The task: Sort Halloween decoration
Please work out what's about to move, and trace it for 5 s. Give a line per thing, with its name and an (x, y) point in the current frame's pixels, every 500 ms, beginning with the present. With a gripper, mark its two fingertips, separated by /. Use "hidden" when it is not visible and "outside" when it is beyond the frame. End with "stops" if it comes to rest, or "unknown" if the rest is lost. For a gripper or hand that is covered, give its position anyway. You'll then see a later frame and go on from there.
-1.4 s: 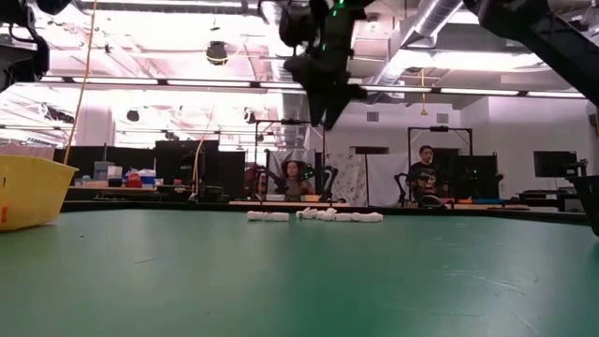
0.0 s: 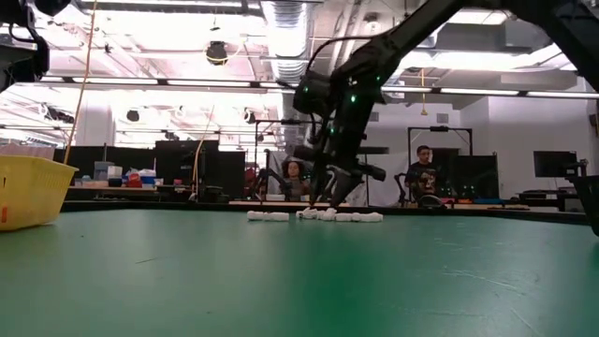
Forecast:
small white toy bone: (317, 214) (306, 203) (295, 192) (237, 140) (151, 52) hidden hidden hidden hidden hidden hidden
robot's right gripper: (310, 208)/(329, 212) (322, 223)/(332, 224) (310, 204)/(311, 204) (233, 137)/(233, 137) (159, 51)/(159, 51) outside outside outside outside outside/(33, 54) (286, 12)/(293, 18)

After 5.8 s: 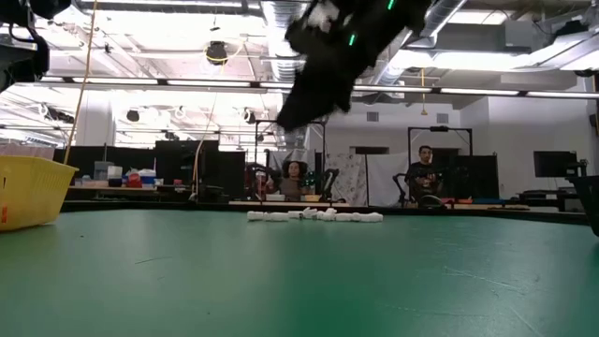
small white toy bone: (275, 217) (275, 217) (275, 217) (275, 217) (275, 217) (259, 190) (169, 65) hidden hidden hidden hidden
robot's right gripper: (275, 130)/(281, 133) (270, 190)/(278, 190) (265, 189)/(271, 187) (265, 219)/(272, 215) (272, 224)/(275, 223) (247, 186)/(247, 186) (167, 70)/(167, 71) outside outside outside outside

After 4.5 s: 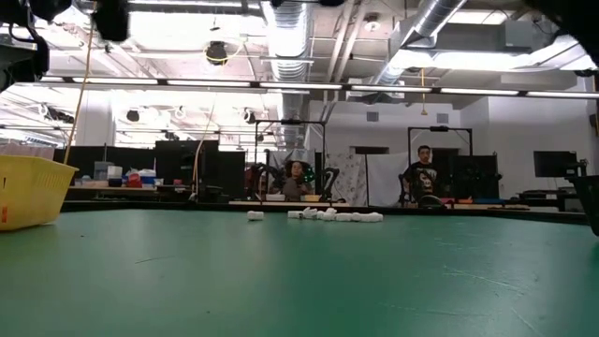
small white toy bone: (255, 215) (255, 215) (255, 215) (255, 215) (255, 215) (255, 215) (255, 215) (255, 215) (253, 209) (225, 173) (117, 88)
robot's right gripper: outside outside outside outside/(13, 0) (234, 84)/(246, 86) (251, 146)/(247, 144) (264, 209)/(257, 204) (253, 221)/(244, 217) (256, 228)/(253, 226) (217, 176)/(217, 176) (71, 40)/(72, 40)

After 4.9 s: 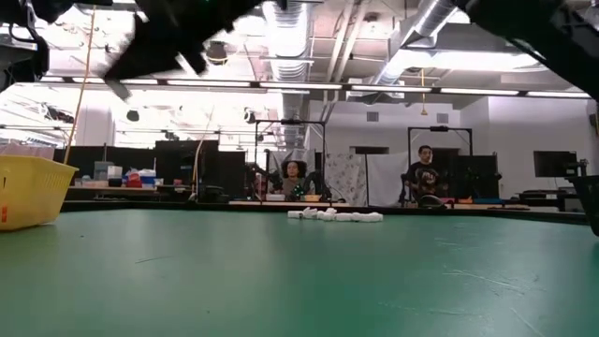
robot's right gripper: (109, 76)/(109, 77) outside outside outside outside outside (301, 44)/(308, 49) (361, 120)/(371, 119) (380, 179)/(395, 180) (361, 214)/(376, 216) (369, 223)/(378, 224)

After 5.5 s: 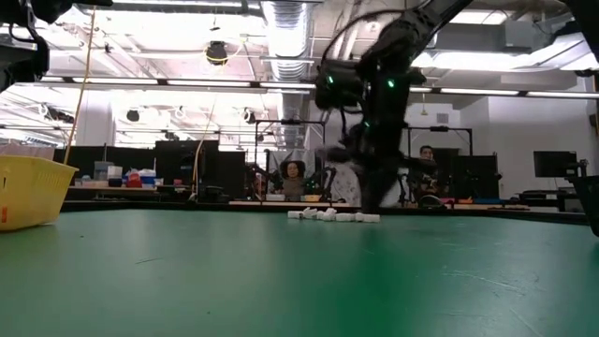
small white toy bone: (368, 210) (280, 137) (164, 18) hidden hidden hidden hidden hidden hidden hidden hidden
robot's right gripper: (364, 213)/(364, 213) (276, 135)/(276, 135) (165, 12)/(165, 12) outside outside outside (155, 115)/(170, 128) (325, 61)/(328, 65) (366, 137)/(369, 139) (354, 190)/(358, 191) (360, 234)/(363, 233)

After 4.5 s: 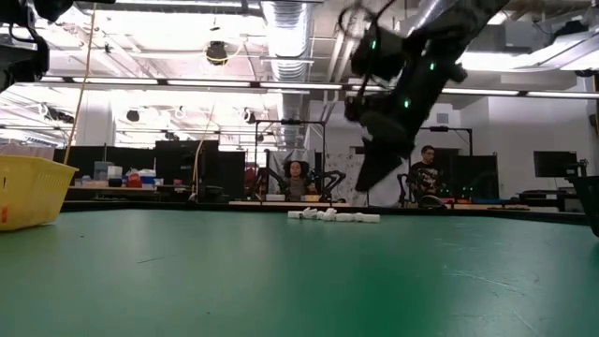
small white toy bone: (368, 218) (367, 218) (347, 194) (300, 135) (253, 75) hidden hidden hidden hidden hidden hidden
robot's right gripper: (354, 190)/(358, 191) (360, 234)/(363, 233) (368, 231)/(368, 231) (337, 160)/(337, 160) (246, 70)/(246, 70) outside outside outside outside (73, 10)/(91, 43) (314, 27)/(315, 36)

